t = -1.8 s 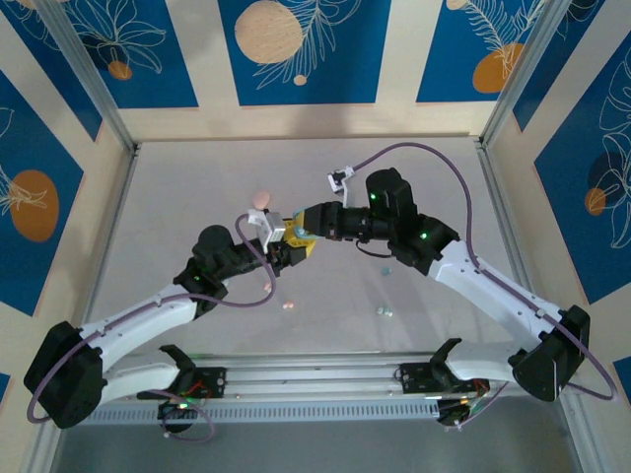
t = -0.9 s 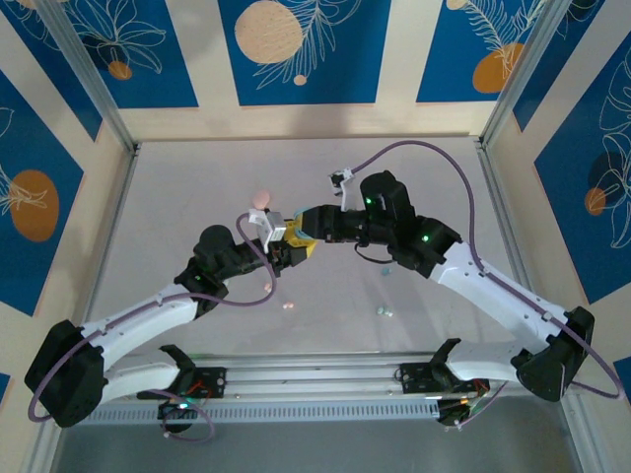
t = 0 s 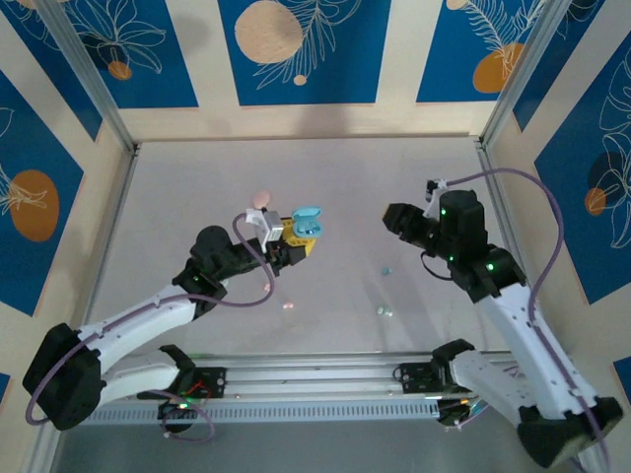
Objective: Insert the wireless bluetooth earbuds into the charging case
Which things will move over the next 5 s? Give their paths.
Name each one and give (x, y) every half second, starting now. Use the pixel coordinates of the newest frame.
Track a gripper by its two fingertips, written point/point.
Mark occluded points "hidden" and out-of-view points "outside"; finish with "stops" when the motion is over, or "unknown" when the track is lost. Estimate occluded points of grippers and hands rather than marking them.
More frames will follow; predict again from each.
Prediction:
blue earbud: (386, 271) (386, 271) (386, 271) (383, 275) (379, 281) (379, 280) (380, 279) (378, 280) stops
robot's right gripper: (386, 211)/(398, 216) (387, 248)/(399, 256) (377, 256)/(390, 261) (376, 265)/(389, 270) (369, 275)/(383, 280) (368, 274)/(381, 279) (372, 267)/(387, 271) (369, 273)/(383, 278) (365, 279)/(380, 284) (372, 276)/(384, 280) (371, 277)/(382, 280)

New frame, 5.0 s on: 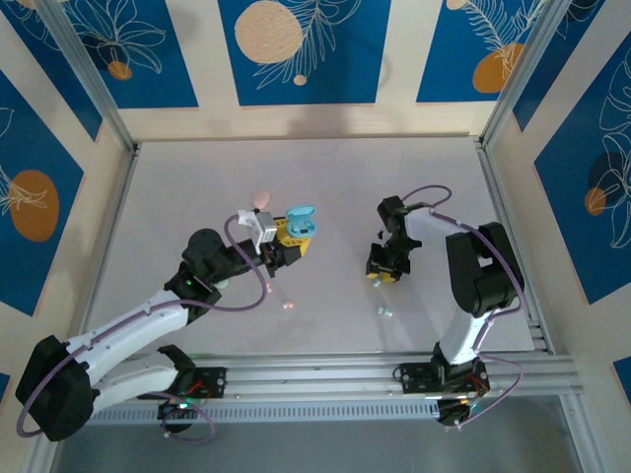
blue earbud: (377, 283) (374, 283) (372, 282) (369, 276) (364, 263) hidden hidden hidden hidden hidden hidden
robot's right gripper: (371, 277)/(382, 280) (369, 279)/(378, 280) (369, 279)/(376, 280) (368, 272)/(374, 273) (359, 252)/(365, 253) (349, 237)/(356, 237) (326, 231)/(333, 230) (319, 225)/(326, 223) (315, 228)/(323, 226) (314, 229)/(323, 226) (312, 230)/(328, 225)

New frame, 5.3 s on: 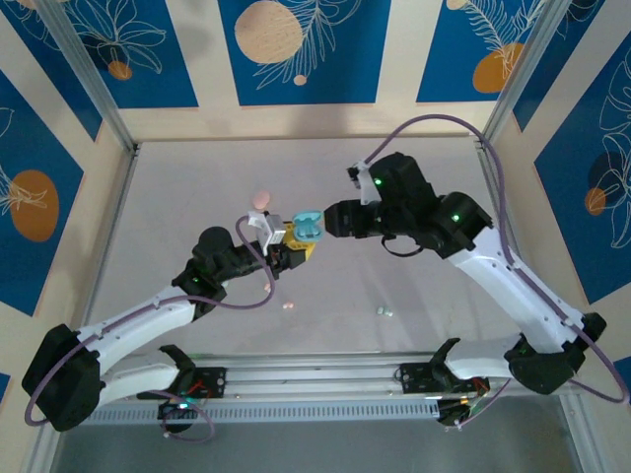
blue charging case: (308, 226) (312, 234) (312, 236) (312, 236) (312, 234) (311, 232) (326, 228) (352, 226) (360, 232) stops
robot's left gripper: (308, 232)/(313, 242) (313, 238)/(317, 249) (313, 236)/(317, 247) (313, 236)/(318, 247) (313, 232)/(317, 243) (313, 231)/(318, 242) (310, 226)/(320, 249) (293, 218)/(311, 237) (281, 226)/(302, 244) (276, 227)/(298, 244) (275, 226)/(297, 243)
robot's right gripper: (327, 220)/(345, 217) (321, 207)/(339, 212) (310, 217)/(328, 222) (317, 231)/(331, 237) (311, 231)/(319, 239) (310, 231)/(313, 235) (318, 225)/(320, 229) (362, 227)/(365, 233) (355, 226)/(359, 231) (357, 227)/(362, 233) (360, 230)/(370, 239)

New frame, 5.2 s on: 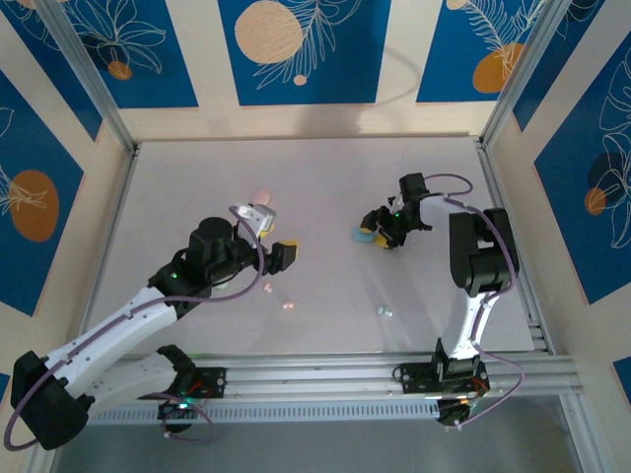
mint green charging case: (219, 280) (219, 280) (219, 280) (219, 280) (218, 280) (215, 283) hidden hidden (329, 294) stops
robot's left gripper: (274, 225)/(296, 241) (264, 227)/(288, 238) (202, 254)/(226, 241) (199, 288)/(221, 270) (207, 286)/(226, 272) (216, 281)/(226, 274) (277, 244)/(289, 248) (334, 276)/(337, 288) (334, 289)/(333, 301) (332, 277)/(333, 304) (267, 235)/(289, 251)
robot's right gripper: (362, 230)/(374, 240) (364, 221)/(379, 230) (300, 245)/(318, 241) (293, 247)/(312, 242) (301, 252)/(320, 249) (306, 255)/(325, 252) (370, 250)/(387, 258) (407, 251)/(420, 264) (402, 258)/(415, 271) (393, 250)/(406, 260) (347, 278)/(355, 261)

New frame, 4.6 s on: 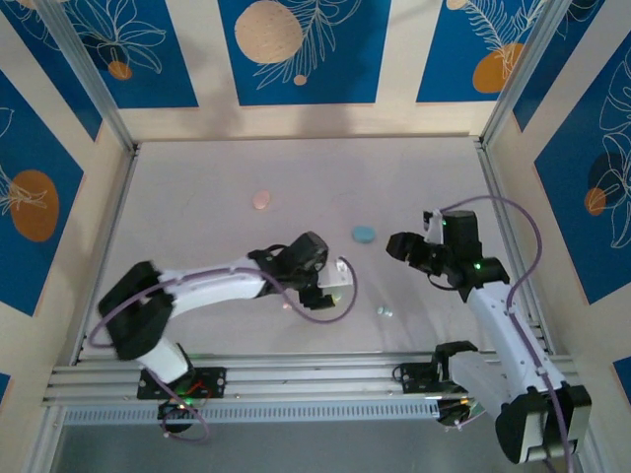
mint green charging case: (330, 293) (330, 293) (330, 293) (329, 290) (323, 271) (317, 245) (317, 239) (318, 234) stops
robot's left gripper: (329, 269)/(333, 297) (257, 237)/(281, 251) (250, 234)/(275, 245) (249, 234)/(274, 245) (251, 229)/(278, 237) (291, 225)/(309, 230) (309, 235)/(318, 236) (317, 228)/(320, 227) (317, 225)/(319, 223) (317, 226)/(320, 224) (313, 224)/(320, 223)
robot's right gripper: (388, 245)/(404, 251) (345, 288)/(350, 269) (336, 301)/(335, 280) (336, 301)/(335, 285) (322, 274)/(324, 261) (320, 254)/(324, 241) (316, 249)/(321, 235) (322, 251)/(330, 229) (322, 245)/(329, 223) (321, 241)/(327, 223) (322, 240)/(325, 225)

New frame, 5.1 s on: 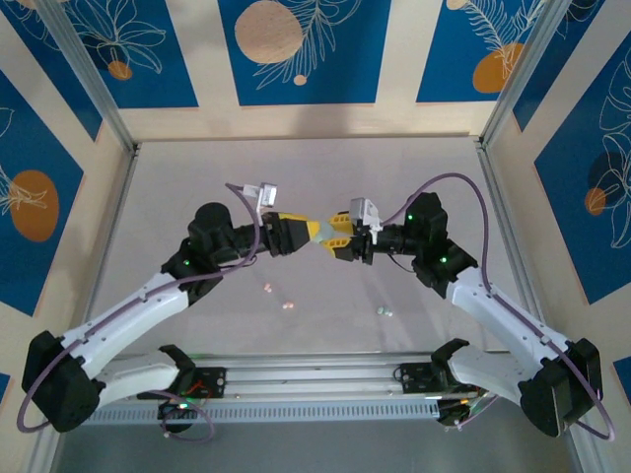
robot's left gripper: (309, 221)/(318, 225) (311, 234)/(316, 257) (312, 232)/(316, 256) (314, 235)/(317, 256) (315, 232)/(318, 255) (315, 234)/(318, 253) (315, 237)/(318, 250) (315, 235)/(317, 247) (315, 239)/(317, 250) (311, 234)/(314, 245) (311, 234)/(314, 246)
robot's right gripper: (323, 241)/(326, 227) (323, 247)/(322, 234) (323, 249)/(322, 236) (322, 247)/(322, 234) (323, 247)/(322, 234) (323, 248)/(322, 234) (323, 249)/(322, 235) (325, 244)/(326, 228) (325, 227)/(329, 215) (334, 227)/(340, 211) (322, 257)/(326, 228)

